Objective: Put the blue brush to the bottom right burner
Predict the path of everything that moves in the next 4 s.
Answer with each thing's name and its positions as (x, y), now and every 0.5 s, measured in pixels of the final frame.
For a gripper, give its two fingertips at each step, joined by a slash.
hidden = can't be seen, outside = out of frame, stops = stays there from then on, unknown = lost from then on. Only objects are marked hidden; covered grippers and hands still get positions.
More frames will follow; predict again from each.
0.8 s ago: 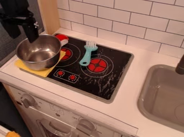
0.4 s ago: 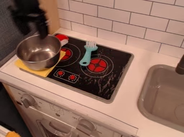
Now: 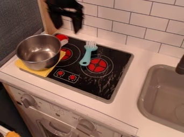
teal brush with white bristles: (88, 53) (88, 52) (87, 52) (85, 53) (79, 62) (76, 73) (89, 84) (93, 86) (90, 86)
black robot gripper: (58, 28)/(76, 33) (68, 35)/(85, 40) (78, 43)/(94, 47) (84, 50)/(100, 54) (79, 57)/(95, 63) (79, 67)/(94, 74) (90, 79)/(106, 87) (93, 82)/(109, 89) (90, 81)/(108, 90)

